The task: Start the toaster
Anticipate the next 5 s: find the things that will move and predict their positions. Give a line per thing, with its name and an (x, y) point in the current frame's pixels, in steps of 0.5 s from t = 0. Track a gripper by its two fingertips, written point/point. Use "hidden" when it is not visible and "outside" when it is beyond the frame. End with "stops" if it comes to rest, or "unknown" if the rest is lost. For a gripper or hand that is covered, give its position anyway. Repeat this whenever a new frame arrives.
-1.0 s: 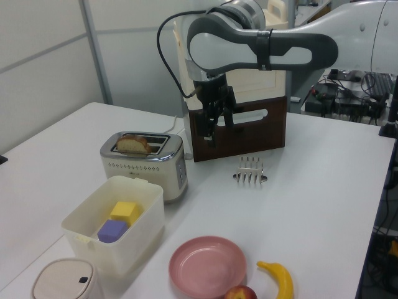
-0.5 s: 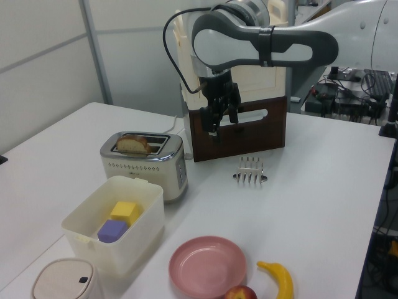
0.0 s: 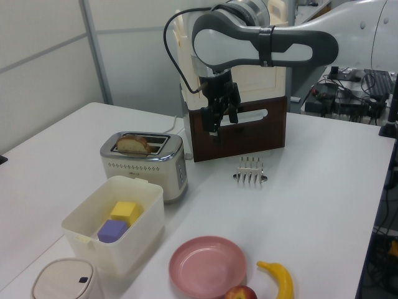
slice of bread: (134, 149) (134, 149) (134, 149) (134, 149) (134, 149) (134, 149) (134, 150) (135, 156) (137, 159) (136, 156) (136, 149)
toaster lever: (188, 156) (188, 156) (188, 156) (188, 156) (188, 156) (188, 156) (188, 158) (189, 166) (190, 171) (189, 168) (189, 160)
gripper: (234, 123)/(218, 141) (232, 125)/(218, 142) (224, 140)/(222, 142) (213, 135)/(213, 135) (206, 132)/(206, 133) (198, 146)/(198, 146) (194, 154)/(193, 154) (192, 161)/(192, 161) (193, 170)/(193, 170) (193, 168)/(192, 168) (195, 154)/(195, 154)

